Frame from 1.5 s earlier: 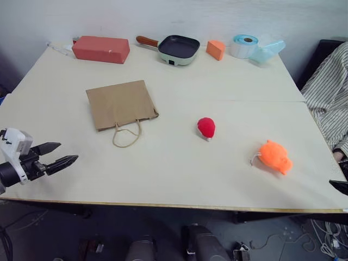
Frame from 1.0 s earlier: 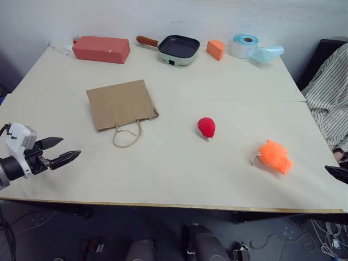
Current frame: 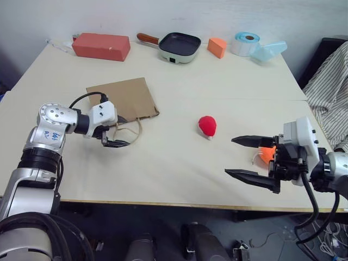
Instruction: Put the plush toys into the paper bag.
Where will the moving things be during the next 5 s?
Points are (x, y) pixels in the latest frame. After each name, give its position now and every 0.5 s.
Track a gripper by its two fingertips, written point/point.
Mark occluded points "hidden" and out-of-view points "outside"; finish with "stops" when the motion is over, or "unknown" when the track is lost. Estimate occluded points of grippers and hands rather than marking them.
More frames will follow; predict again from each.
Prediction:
brown paper bag: (122, 104) (134, 114) (146, 124) (156, 133) (156, 132) (155, 130) (155, 129) (164, 133) (174, 137) stops
orange plush toy: (275, 155) (273, 154) (272, 153) (270, 152) (267, 151) (264, 149) (262, 148) (268, 152) (275, 155) (268, 149) (256, 138)
red Santa plush toy: (207, 127) (205, 126) (204, 126) (202, 125) (200, 124) (197, 124) (195, 123) (201, 125) (207, 126) hidden hidden
left gripper: (130, 144)/(128, 122) (145, 128)/(143, 113) (160, 112)/(157, 104) (170, 101)/(167, 99) (167, 84)/(164, 82) (164, 67)/(161, 64) (158, 52)/(155, 50) (156, 76)/(154, 74) (155, 100)/(152, 98) (155, 102)/(152, 100) (159, 98)/(156, 96)
right gripper: (225, 170)/(231, 140) (203, 158)/(208, 138) (181, 145)/(184, 135) (162, 135)/(164, 133) (154, 136)/(157, 132) (146, 136)/(150, 130) (140, 135)/(145, 129) (194, 149)/(199, 144) (248, 163)/(254, 159) (267, 169)/(276, 162) (253, 153)/(259, 145)

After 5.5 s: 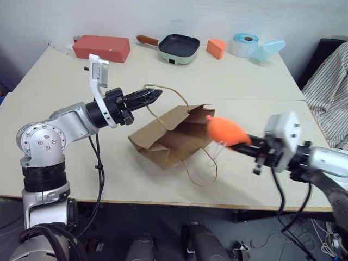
brown paper bag: (173, 136) (155, 129) (140, 127) (141, 129) (140, 129) (140, 129) (137, 128) (136, 125) (139, 134) (145, 132) (145, 130)
orange plush toy: (228, 132) (179, 131) (145, 130) (146, 134) (144, 135) (144, 135) (143, 134) (146, 132) (147, 139) (152, 137) (151, 136)
red Santa plush toy: (207, 127) (202, 125) (198, 125) hidden (203, 125) (198, 125) (177, 125) (152, 115) (152, 127) (166, 124) (164, 122)
left gripper: (163, 91)/(160, 90) (158, 88)/(156, 87) (154, 86)/(151, 85) (147, 88)/(144, 86) (148, 88)/(146, 86) (149, 87)/(146, 85) (148, 87)/(145, 85) (151, 90)/(148, 89) (150, 85)/(147, 83) (161, 86)/(158, 85) (157, 81)/(154, 80)
right gripper: (223, 145)/(228, 133) (174, 138)/(179, 129) (146, 135)/(152, 125) (177, 148)/(188, 128) (215, 140)/(233, 131) (188, 128)/(200, 120) (169, 130)/(175, 123) (146, 117)/(151, 110) (146, 136)/(158, 120) (198, 172)/(209, 167) (188, 159)/(192, 157)

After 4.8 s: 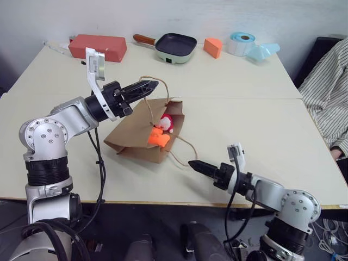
brown paper bag: (145, 130) (145, 129) (175, 115) (176, 115) (179, 115) (182, 113) (185, 111) (188, 112) (199, 127) (209, 141) (213, 147)
orange plush toy: (152, 136) (151, 135) (174, 119) (177, 115) (181, 116) (183, 114) (183, 112) (184, 113) (191, 127) (198, 141) (201, 147)
red Santa plush toy: (165, 123) (163, 122) (185, 104) (183, 104) (185, 106) (188, 105) (189, 104) (192, 106) (205, 123) (217, 140) (222, 147)
left gripper: (159, 82)/(156, 80) (154, 80)/(152, 78) (155, 59)/(153, 57) (166, 69)/(163, 67) (140, 86)/(131, 79) (149, 104)/(137, 92) (170, 122)/(156, 107) (184, 131)/(168, 115) (183, 138)/(173, 124) (182, 145)/(178, 134) (175, 151)/(175, 139)
right gripper: (188, 163)/(193, 160) (187, 153)/(190, 151) (206, 91)/(209, 89) (204, 92)/(207, 89) (216, 104)/(224, 95) (205, 116)/(213, 108) (188, 129)/(192, 124) (183, 141)/(186, 136) (215, 162)/(222, 147) (247, 183)/(259, 158) (264, 190)/(277, 163)

